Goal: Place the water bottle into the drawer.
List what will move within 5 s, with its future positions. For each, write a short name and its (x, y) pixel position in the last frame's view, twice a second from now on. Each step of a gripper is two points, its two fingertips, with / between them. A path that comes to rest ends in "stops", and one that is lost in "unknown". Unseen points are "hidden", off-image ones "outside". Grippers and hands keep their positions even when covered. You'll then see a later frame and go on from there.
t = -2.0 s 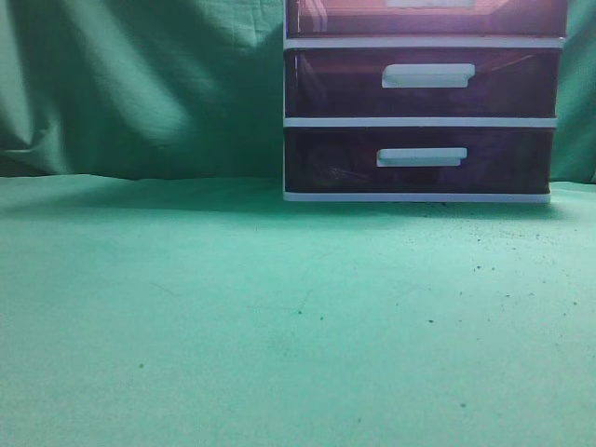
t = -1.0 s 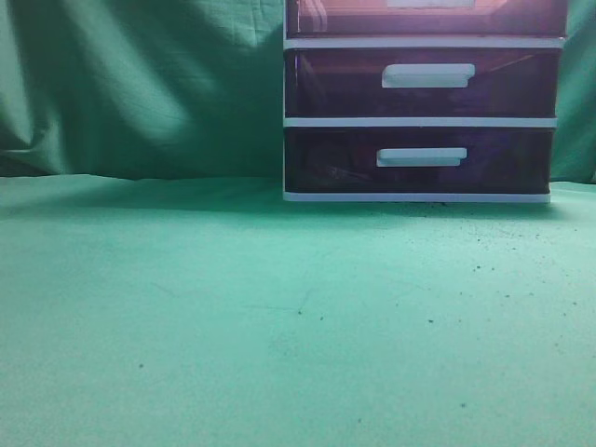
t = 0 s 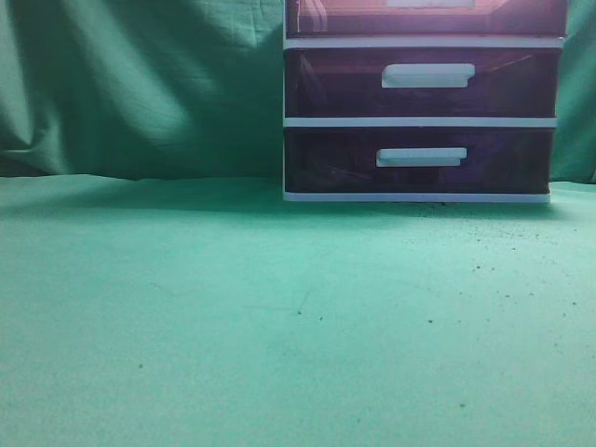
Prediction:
clear water bottle: hidden hidden hidden hidden hidden (14, 28) hidden hidden hidden (22, 9) (16, 10)
black gripper: outside outside outside outside outside outside outside outside outside (451, 6)/(490, 22) (426, 22)/(462, 44)

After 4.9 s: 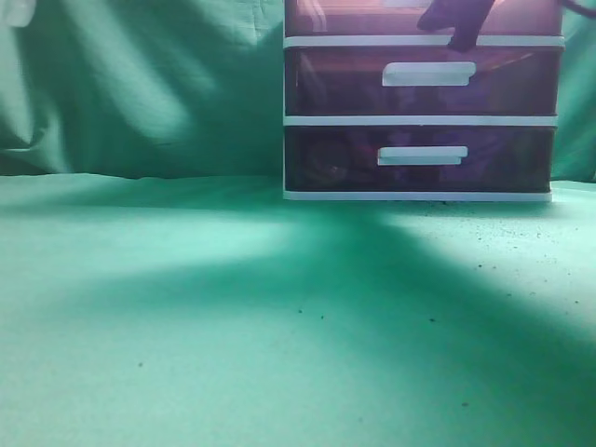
clear water bottle: (15, 9) (20, 11) (27, 9) hidden hidden hidden (361, 10) (372, 10) (381, 10) (457, 11) (479, 12)
translucent purple drawer: (426, 14) (436, 11) (442, 10) stops
black gripper: (421, 25)/(457, 47) (450, 7)/(487, 24) outside outside outside outside outside outside outside outside outside

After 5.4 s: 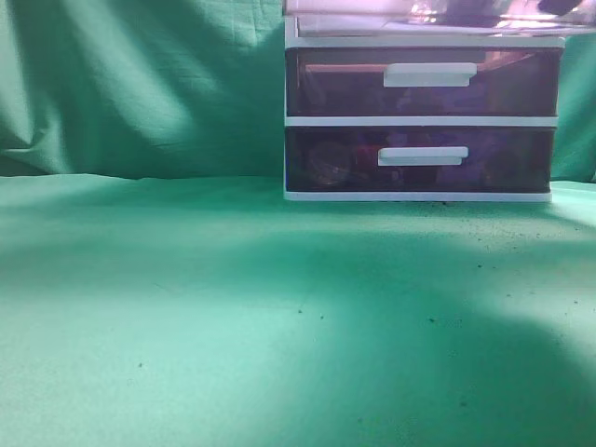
clear water bottle: (472, 12) (444, 16) (433, 19) stops
translucent purple drawer: (442, 12) (433, 13) stops
black gripper: (512, 0)/(551, 12) (449, 3)/(492, 30) (426, 4)/(471, 37) (428, 2)/(475, 36) outside outside outside outside outside outside outside

